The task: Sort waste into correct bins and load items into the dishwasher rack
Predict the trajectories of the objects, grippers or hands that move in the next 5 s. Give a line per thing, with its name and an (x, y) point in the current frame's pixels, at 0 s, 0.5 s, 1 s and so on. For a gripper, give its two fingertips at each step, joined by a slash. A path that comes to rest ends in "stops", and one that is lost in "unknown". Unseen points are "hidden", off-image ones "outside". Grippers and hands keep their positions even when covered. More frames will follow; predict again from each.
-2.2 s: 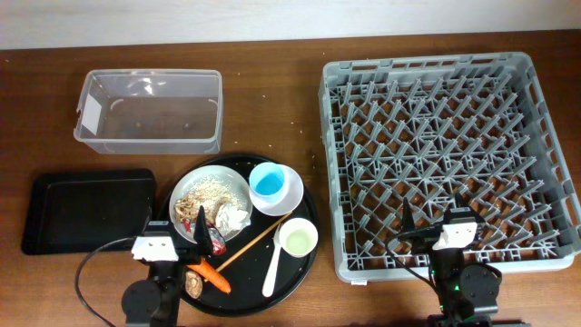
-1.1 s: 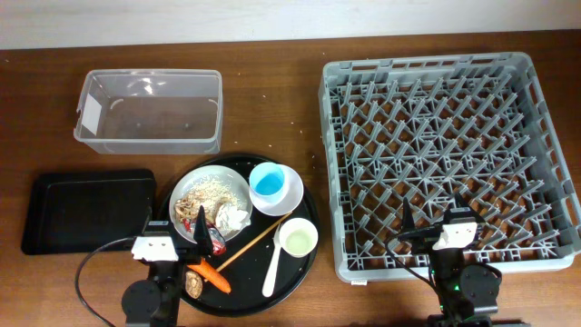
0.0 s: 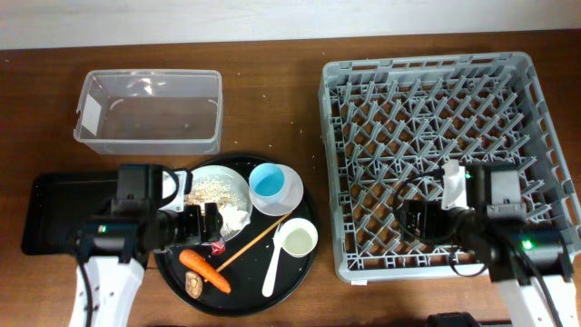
red wrapper: (207, 237) (207, 237) (205, 237) hidden (203, 124) (201, 124) (196, 122) (193, 122) (193, 122) hidden hidden
crumpled white napkin: (232, 218) (232, 218) (232, 218) (232, 218) (232, 218) (232, 218) (232, 218) hidden (213, 108) (210, 110) (210, 111)
robot's left gripper: (177, 226)/(221, 221) (197, 246)/(228, 231) (209, 237)/(213, 235) (201, 184)/(201, 184) (184, 116)/(201, 110) (206, 208)/(222, 204) (216, 226)/(222, 225) (217, 221)/(217, 221) (189, 109)/(189, 109) (184, 125)/(211, 119) (241, 188)/(259, 186)

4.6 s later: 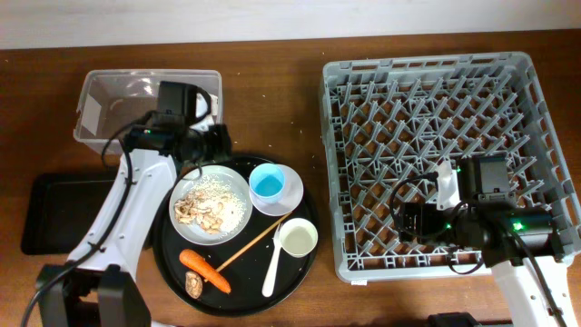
blue cup: (267, 182) (271, 183) (274, 184) (294, 170) (328, 186) (335, 190) (336, 187) (356, 187) (444, 203) (517, 216) (519, 216)
robot's left gripper: (205, 145)/(229, 140) (248, 187)/(260, 185) (258, 186)/(258, 186) (277, 165)/(277, 165) (303, 179)/(303, 179) (314, 187)/(314, 187) (313, 187)/(313, 187) (275, 179)/(284, 179) (248, 187)/(260, 187) (247, 188)/(259, 187) (251, 200)/(268, 201)
robot's right gripper: (396, 222)/(442, 225) (397, 223)/(442, 226) (397, 224)/(442, 227) (365, 199)/(399, 185) (347, 219)/(352, 182) (346, 214)/(348, 180) (347, 208)/(347, 185) (353, 194)/(366, 182) (509, 195)/(533, 211) (510, 191)/(549, 226) (413, 179)/(450, 187)

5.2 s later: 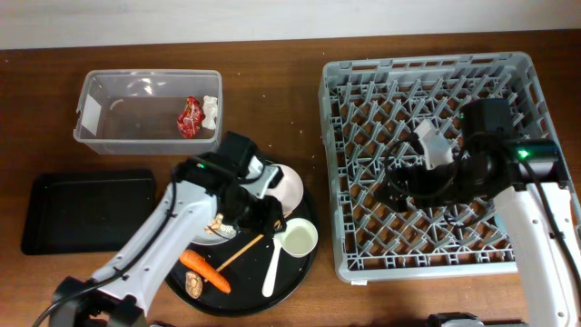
cream white cup: (298, 237) (298, 237) (294, 239) (290, 203) (336, 189) (336, 189) (351, 189) (421, 186) (491, 183) (487, 192) (486, 193)
robot's left gripper: (268, 225)/(285, 227) (281, 237)/(284, 238) (278, 237)/(278, 237) (270, 203)/(270, 203) (310, 184)/(310, 184) (311, 187)/(311, 187) (312, 185)/(312, 185) (271, 193)/(281, 194) (260, 193)/(272, 193) (259, 192)/(271, 193) (238, 192)/(259, 193)
robot's right gripper: (377, 196)/(414, 192) (375, 198)/(413, 193) (375, 199)/(413, 195) (377, 200)/(415, 194) (355, 214)/(360, 175) (339, 225)/(335, 189) (340, 213)/(337, 182) (410, 164)/(432, 158) (486, 181)/(511, 192) (476, 177)/(521, 197) (423, 170)/(460, 183)

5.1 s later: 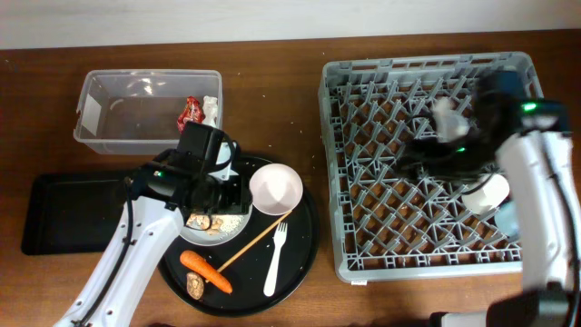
pink bowl: (276, 190) (275, 190) (276, 192) (317, 176) (395, 144) (472, 112) (512, 98) (511, 100) (499, 102) hidden hidden
robot's left gripper: (228, 198)/(253, 198) (149, 225)/(193, 205) (149, 225)/(193, 205) (149, 224)/(193, 204) (149, 222)/(193, 202) (149, 222)/(193, 202) (149, 222)/(193, 202) (150, 220)/(193, 200) (150, 220)/(193, 200) (150, 220)/(193, 200) (149, 225)/(194, 204)
robot's right gripper: (393, 172)/(432, 175) (282, 185)/(311, 171) (296, 185)/(300, 183) (358, 121)/(359, 121) (574, 85)/(574, 86) (528, 100)/(528, 100) (517, 108)/(517, 108) (517, 105)/(518, 105) (506, 106)/(506, 106) (450, 123)/(488, 115) (350, 148)/(395, 143)

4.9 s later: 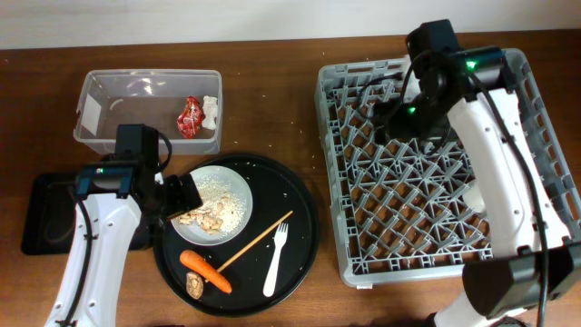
grey plate: (211, 205) (211, 205) (211, 205) (211, 205) (201, 212) (190, 210) (156, 204) (121, 200) (111, 184) (142, 181) (194, 189)
rice and food scraps: (207, 207) (207, 207) (207, 207) (207, 207) (199, 215) (189, 215) (157, 209) (119, 210) (109, 212) stops
robot's left gripper: (149, 221)/(194, 201) (208, 198)/(251, 191) (243, 188)/(270, 184) (244, 199)/(260, 197) (249, 196)/(249, 196) (232, 202)/(232, 202) (206, 189)/(206, 189) (154, 174)/(154, 174) (127, 158)/(127, 158) (102, 162)/(102, 162) (165, 161)/(165, 161)
robot's right gripper: (375, 137)/(424, 136) (367, 168)/(415, 162) (388, 162)/(437, 159) stops

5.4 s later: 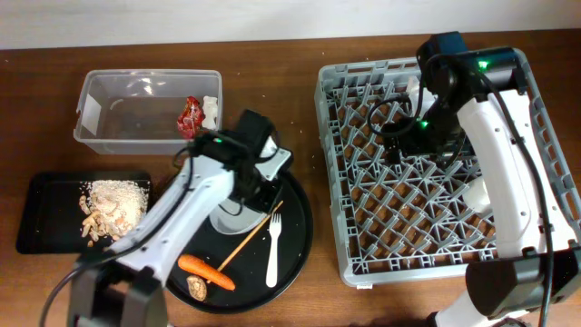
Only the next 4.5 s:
grey plate: (239, 197) (246, 202) (251, 205) (250, 216) (360, 108) (418, 76) (410, 101) (412, 113) (422, 117) (422, 117)
robot's left gripper: (273, 204)/(273, 204) (226, 195)/(246, 200) (116, 213)/(150, 196) stops
robot's right gripper: (388, 162)/(436, 159) (379, 168)/(426, 166) (270, 209)/(309, 198) (286, 213)/(293, 212) (373, 123)/(374, 123) (470, 85)/(471, 85) (433, 108)/(434, 108) (399, 123)/(433, 126) (505, 117)/(505, 117) (411, 122)/(411, 122)

